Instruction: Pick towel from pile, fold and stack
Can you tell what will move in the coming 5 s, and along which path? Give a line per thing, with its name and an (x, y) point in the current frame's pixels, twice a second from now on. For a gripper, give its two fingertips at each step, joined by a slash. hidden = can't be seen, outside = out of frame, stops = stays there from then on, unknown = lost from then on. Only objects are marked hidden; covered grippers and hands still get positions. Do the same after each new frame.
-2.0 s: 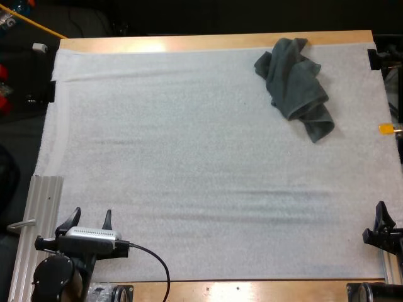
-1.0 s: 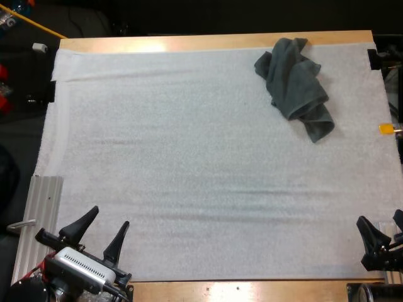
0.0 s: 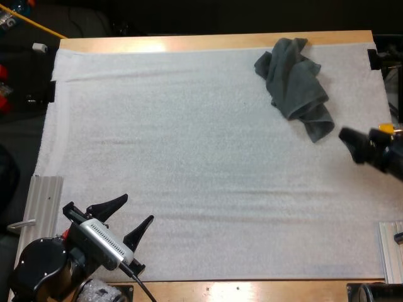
dark gray towel: (294, 79) (294, 79) (294, 79) (294, 79) (294, 78) (295, 76) (300, 95) (274, 131) (234, 168) (210, 197) (236, 185)
robot's right gripper: (344, 131)/(376, 123) (331, 91)/(355, 96) (300, 91)/(321, 102) (288, 91)/(308, 103) (297, 95)/(298, 96) (302, 71)/(303, 71) (323, 67)/(323, 67) (297, 109)/(297, 109) (226, 143)/(226, 142) (238, 152)/(238, 152) (287, 141)/(290, 139)

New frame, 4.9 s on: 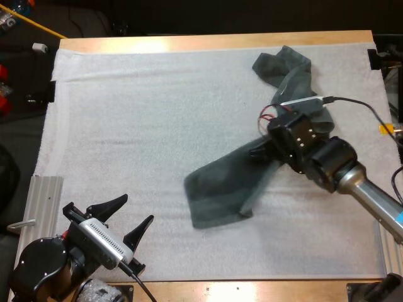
dark gray towel: (232, 185) (249, 185) (252, 185) (252, 185) (252, 185) (252, 185) (252, 185) (253, 186) (255, 190) (257, 193) (258, 196)
robot's left gripper: (127, 201)/(150, 218) (127, 201)/(150, 218) (127, 201)/(150, 218) (126, 224)/(148, 236) (126, 236)/(148, 247) (129, 238)/(150, 250) (129, 238)/(150, 250) (129, 238)/(150, 250) (167, 230)/(182, 240) (185, 214)/(204, 227) (202, 215)/(221, 230)
robot's right gripper: (282, 133)/(282, 133) (292, 167)/(318, 148) (311, 185)/(343, 170) (312, 212)/(343, 202) (296, 216)/(325, 215) (294, 215)/(310, 221) (288, 215)/(301, 223) (293, 220)/(294, 220) (309, 221)/(310, 221) (319, 225)/(320, 225) (319, 224)/(320, 224)

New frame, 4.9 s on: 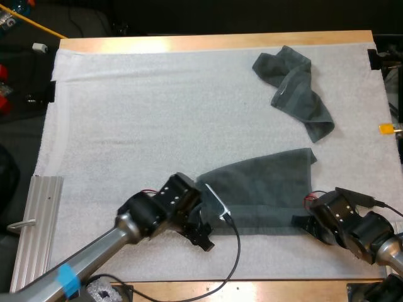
dark gray towel: (258, 196) (259, 197) (259, 197) (259, 192) (246, 197) (234, 215) (224, 229) (223, 223) (224, 212) (224, 208) (224, 208)
robot's left gripper: (202, 212)/(220, 228) (206, 217)/(224, 231) (212, 225)/(213, 226) (212, 215)/(213, 215) (190, 198)/(191, 199) (170, 212)/(170, 212) (180, 209)/(181, 209) (191, 171)/(192, 171) (184, 159)/(185, 160) (182, 154)/(184, 154) (175, 152)/(195, 154)
robot's right gripper: (319, 224)/(320, 224) (319, 224)/(320, 224) (319, 224)/(320, 224) (310, 199)/(311, 199) (308, 177)/(309, 176) (298, 193)/(299, 193) (275, 197)/(276, 197) (274, 162)/(275, 162) (283, 150)/(284, 150) (280, 151)/(282, 151) (266, 155)/(291, 151)

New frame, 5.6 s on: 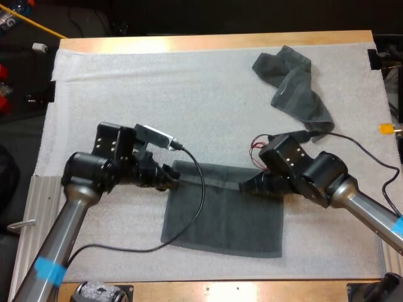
dark gray towel: (224, 209) (224, 209) (224, 209) (224, 209) (225, 206) (226, 204) (226, 204) (226, 204) (226, 202) (226, 200) (226, 198)
robot's left gripper: (162, 164)/(183, 169) (149, 185)/(171, 192) (157, 194)/(179, 202) (162, 197)/(183, 206) stops
robot's right gripper: (265, 177)/(265, 177) (256, 194)/(256, 194) (243, 197)/(243, 197) (246, 175)/(246, 175) (242, 119)/(242, 119) (237, 122)/(237, 122) (210, 163)/(210, 163) (210, 175)/(210, 175) (212, 141)/(212, 141) (214, 113)/(214, 113) (254, 128)/(254, 128)

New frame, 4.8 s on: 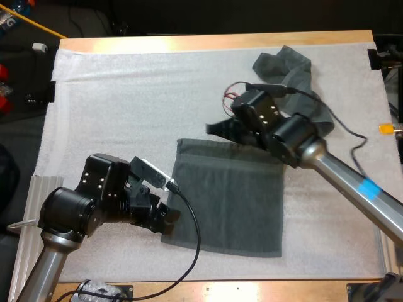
robot's left gripper: (162, 199)/(182, 209) (158, 210)/(179, 219) (149, 222)/(170, 232) (145, 226)/(166, 237) (144, 228)/(165, 239) (144, 229)/(165, 239) (144, 229)/(165, 239) (156, 213)/(174, 221) (163, 230)/(181, 233) (164, 233)/(182, 234) (175, 236)/(192, 236)
robot's right gripper: (236, 120)/(236, 120) (267, 145)/(267, 145) (266, 196)/(290, 185) (284, 238)/(310, 231) (270, 253)/(292, 253) (270, 251)/(283, 255) (277, 248)/(278, 249) stops

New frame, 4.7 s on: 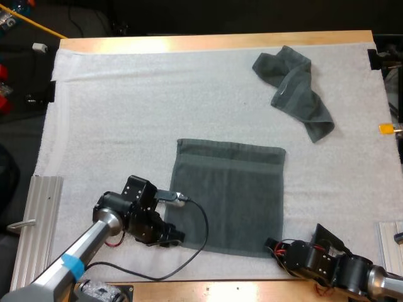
dark gray towel: (226, 198) (226, 198) (226, 198) (225, 199) (224, 193) (225, 181) stops
robot's left gripper: (165, 235)/(183, 235) (178, 235)/(194, 235) (184, 235)/(185, 235) (175, 246)/(175, 246) (187, 222)/(188, 222) (200, 181)/(201, 181) (191, 165)/(192, 165) (187, 162)/(198, 164) (182, 153)/(200, 158) (165, 168)/(184, 175) (160, 201)/(177, 209)
robot's right gripper: (277, 250)/(277, 250) (277, 250)/(277, 250) (278, 250)/(279, 250) (275, 243)/(275, 243) (277, 210)/(277, 210) (282, 176)/(283, 176) (280, 167)/(280, 167) (281, 165)/(282, 166) (264, 152)/(284, 155) (283, 175)/(305, 173) (298, 188)/(322, 184)

